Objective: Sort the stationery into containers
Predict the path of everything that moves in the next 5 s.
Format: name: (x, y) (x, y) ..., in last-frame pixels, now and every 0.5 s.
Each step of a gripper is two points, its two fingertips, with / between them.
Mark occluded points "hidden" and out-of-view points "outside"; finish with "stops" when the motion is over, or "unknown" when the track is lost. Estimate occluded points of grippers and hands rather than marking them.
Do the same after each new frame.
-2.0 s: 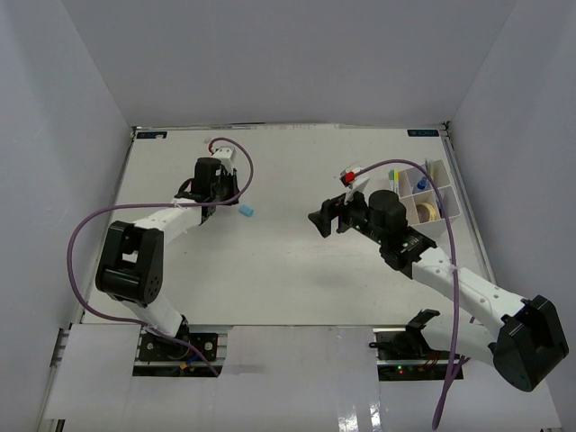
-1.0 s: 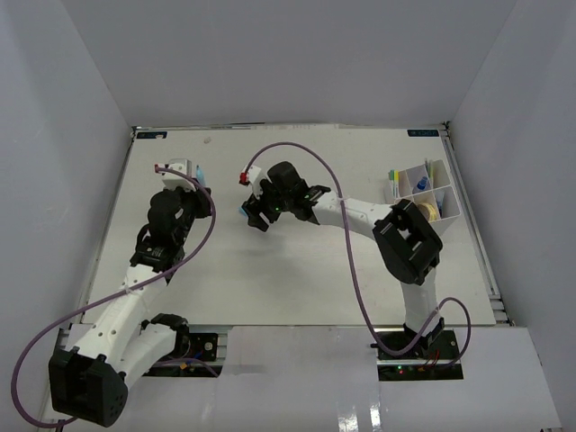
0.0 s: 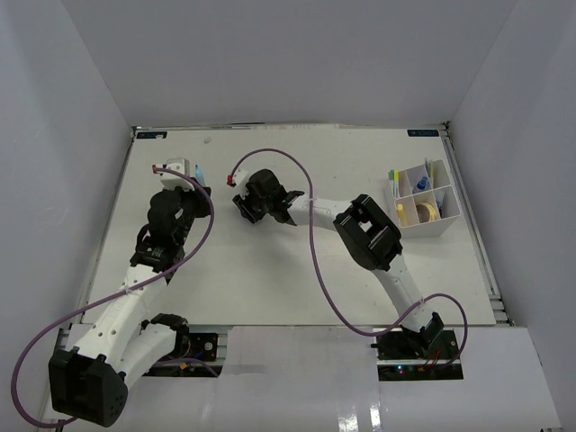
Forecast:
blue highlighter body: (200, 179) (203, 180) (208, 182) (208, 182) (209, 183) (212, 183) (217, 184) (235, 189) (246, 194) stops
blue highlighter cap: hidden hidden hidden (303, 247) (302, 247) (301, 244) (301, 241) hidden (264, 155) (250, 163) (245, 171)
robot's left gripper: (204, 188)/(208, 187) (207, 189)/(211, 189) (211, 191)/(216, 191) (212, 191)/(216, 191) (213, 192)/(218, 192) (213, 192)/(218, 192) (219, 193)/(224, 194) (245, 198)/(248, 201) stops
robot's right gripper: (243, 213)/(248, 207) (268, 226)/(272, 221) (297, 253)/(305, 246) (296, 256)/(309, 246) (291, 248)/(304, 239) (293, 246)/(304, 239) (295, 241)/(301, 237) (283, 182)/(291, 179) (262, 144)/(270, 142) (246, 151)/(253, 149) (240, 161)/(247, 158)

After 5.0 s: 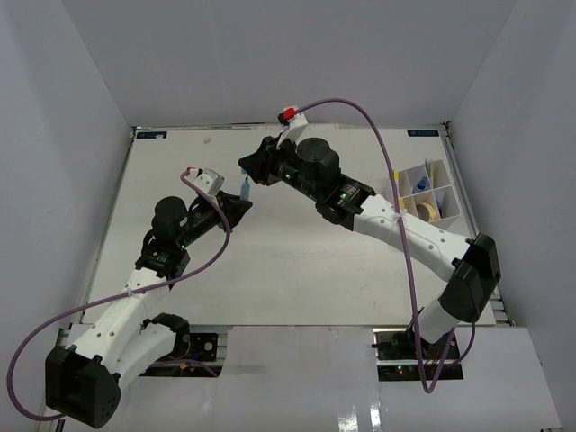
blue highlighter cap: (245, 170) (243, 177) (244, 181) (245, 181) (248, 179) (251, 176) (250, 177) (251, 181) (252, 179) (253, 175) hidden
robot's right gripper: (240, 160)/(247, 158) (238, 166)/(245, 163) (241, 170)/(248, 167) (240, 173)/(247, 170) (245, 171)/(252, 169) (247, 170)/(254, 168) (246, 173)/(252, 170) (247, 179)/(254, 177) (248, 178)/(254, 176) (249, 177)/(256, 174) (246, 188)/(253, 185)

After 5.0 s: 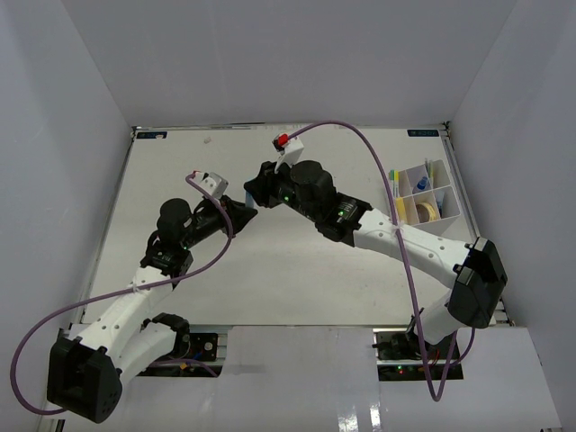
blue highlighter body: (249, 201) (249, 201) (254, 202) (255, 197) (256, 196) (256, 193) hidden hidden hidden (265, 200) hidden
robot's left gripper: (253, 206)/(256, 208) (254, 207)/(257, 209) (258, 208)/(261, 211) (260, 204)/(263, 206) (262, 203)/(265, 206) (264, 200)/(267, 203) (267, 201)/(270, 204) (269, 202)/(271, 204) (269, 202)/(271, 205) (266, 198)/(278, 210) (258, 192)/(279, 204)
robot's right gripper: (246, 187)/(253, 184) (246, 187)/(253, 185) (250, 187)/(257, 185) (251, 199)/(263, 194) (252, 198)/(264, 193) (253, 192)/(266, 187) (255, 187)/(271, 180) (258, 179)/(272, 173) (258, 181)/(266, 177) (284, 181)/(292, 178) (396, 170)/(405, 172)

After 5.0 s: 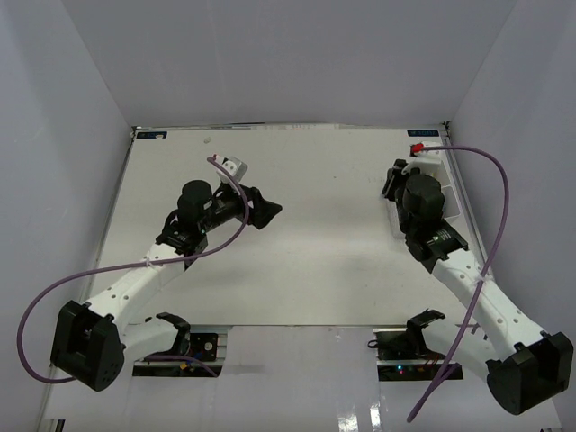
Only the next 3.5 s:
robot's left gripper: (260, 193)/(280, 205) (240, 193)/(266, 199) (235, 186)/(262, 193) (233, 186)/(261, 192) (218, 177)/(248, 184) (185, 185)/(218, 190) (191, 217)/(221, 220) (193, 219)/(223, 221)
robot's right gripper: (391, 170)/(400, 171) (412, 184)/(420, 185) (408, 200)/(416, 202) (401, 196)/(425, 200) (436, 167)/(474, 173) (453, 211)/(495, 215) (421, 223)/(457, 225) (419, 225)/(455, 226)

